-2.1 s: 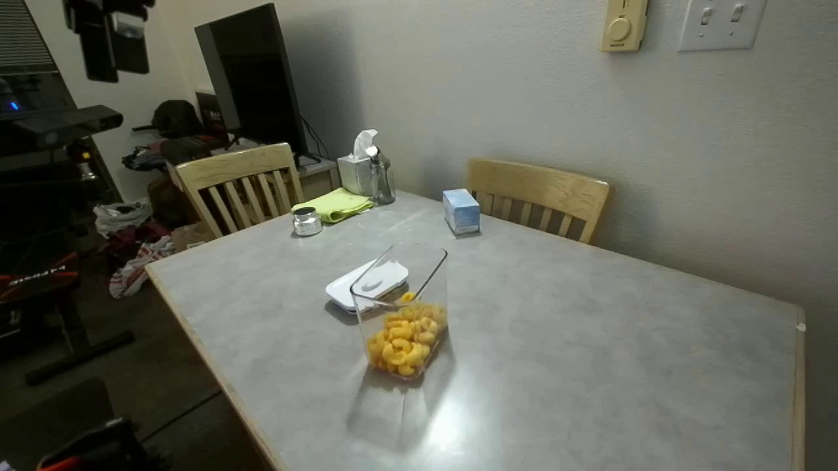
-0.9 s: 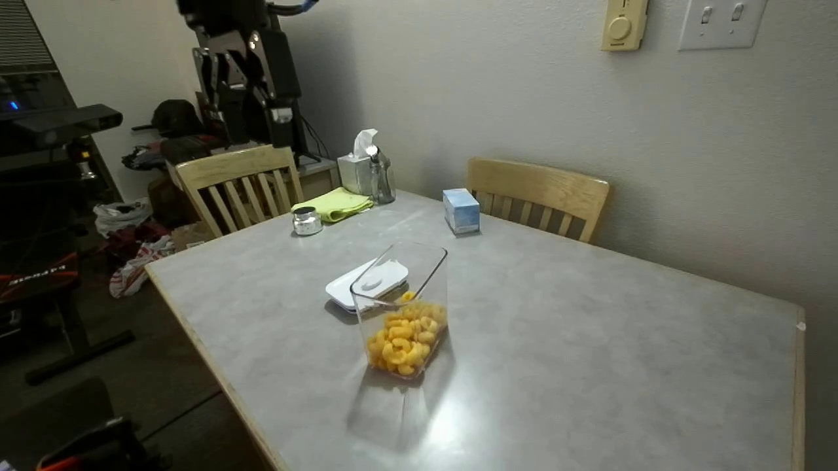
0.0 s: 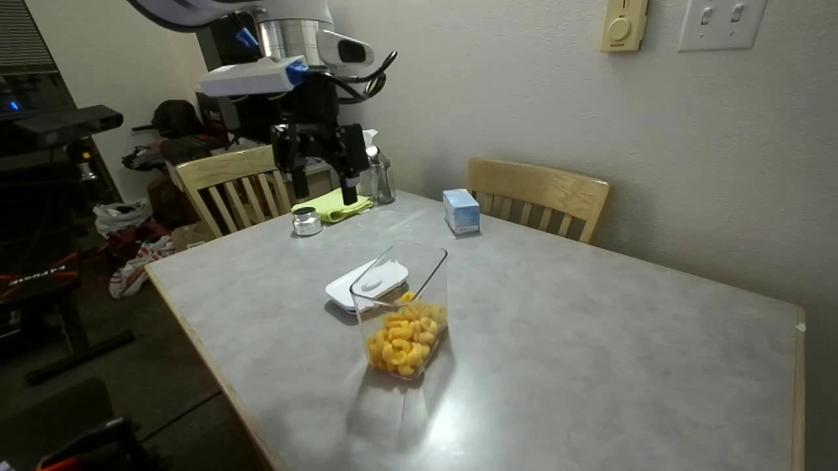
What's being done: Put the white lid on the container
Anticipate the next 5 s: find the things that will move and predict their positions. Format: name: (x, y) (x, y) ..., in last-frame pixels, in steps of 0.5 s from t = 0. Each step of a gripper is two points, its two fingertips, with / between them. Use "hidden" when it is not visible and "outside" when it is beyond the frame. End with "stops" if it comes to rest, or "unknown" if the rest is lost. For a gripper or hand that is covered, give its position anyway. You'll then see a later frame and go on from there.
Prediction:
white lid: (368, 284) (368, 284) (368, 284) (368, 284) (368, 284) (368, 284) (368, 284) (368, 283) (370, 277) (375, 266) (379, 252)
gripper: (351, 202)/(305, 197) (348, 209)/(312, 203) (362, 236)/(337, 227) (380, 255)/(356, 244) (379, 262)/(356, 251) (382, 284)/(358, 271) (388, 277)/(361, 265) (385, 277)/(367, 269) (383, 275)/(370, 269) (386, 272)/(372, 267) (394, 240)/(378, 237)

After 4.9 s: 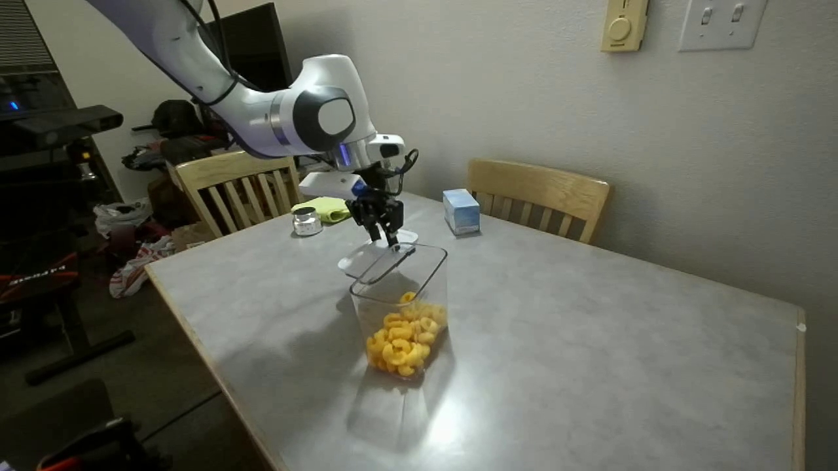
white lid: (378, 256) (379, 224) (380, 193) (384, 179) (406, 175) (432, 186) (441, 214) (430, 256) (419, 266) (409, 259) (400, 257)
gripper: (393, 245)/(378, 242) (395, 208)/(378, 208) (394, 180)/(375, 182) (398, 160)/(378, 162) (421, 162)/(399, 165) (461, 166)/(435, 170) (463, 196)/(435, 196) (454, 248)/(424, 245) (440, 252)/(410, 251) (430, 240)/(403, 239) (420, 243)/(394, 241)

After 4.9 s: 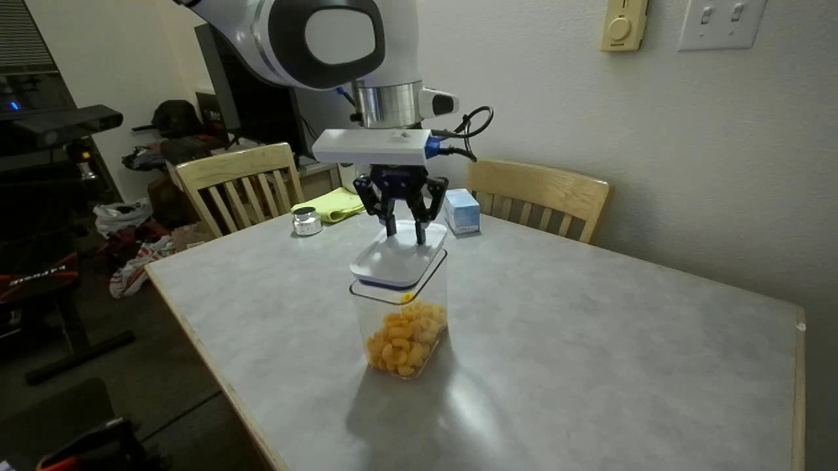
gripper: (420, 241)/(395, 239) (423, 247)/(398, 244) (426, 252)/(398, 248) (435, 255)/(383, 249) (437, 238)/(383, 238) (418, 246)/(392, 245) (401, 251)/(400, 250) (398, 242)/(398, 242) (401, 234)/(400, 234) (397, 241)/(397, 241) (398, 242)/(398, 242)

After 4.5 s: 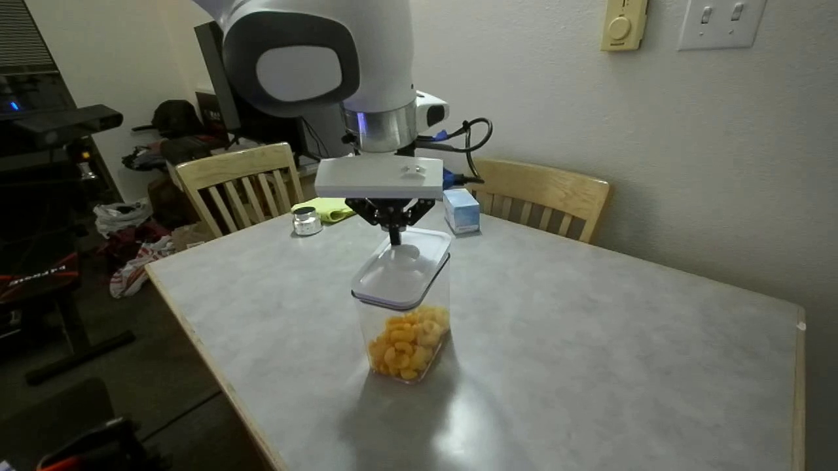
white lid: (402, 268) (403, 270) (405, 272) (410, 277) (410, 277) (410, 277) (409, 279) (407, 284) (408, 289) stops
clear container with yellow food: (403, 317) (405, 318) (408, 320) (411, 326) (411, 326) (411, 326) (411, 327) (409, 332) (410, 338) stops
gripper: (397, 242)/(396, 242) (398, 242)/(398, 242) (407, 249)/(406, 249) (413, 253)/(412, 253) (414, 250)/(413, 250) (416, 248)/(415, 248) (423, 248)/(422, 248) (422, 256)/(422, 256) (430, 267)/(429, 267) (433, 241)/(433, 241) (434, 229)/(433, 229)

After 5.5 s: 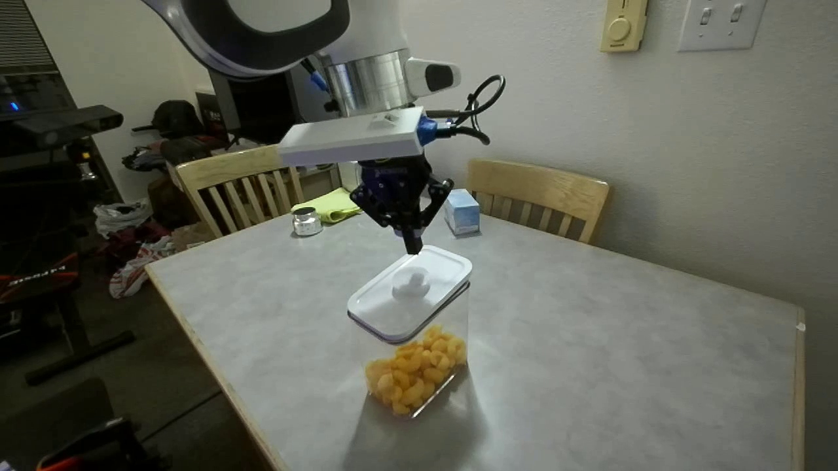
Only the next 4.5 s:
white lid: (410, 292) (410, 292) (410, 292) (415, 292) (428, 291) (440, 290) (446, 293) stops
clear container with yellow food: (411, 341) (411, 341) (412, 341) (416, 341) (428, 340) (440, 339) (446, 341) stops
gripper: (417, 250)/(416, 250) (408, 264)/(407, 264) (403, 282)/(403, 282) (409, 278)/(408, 278) (420, 275)/(419, 275) (435, 288)/(434, 288) (442, 291)/(441, 291) (442, 289)/(441, 289) (446, 283)/(445, 283) (460, 267)/(454, 268)

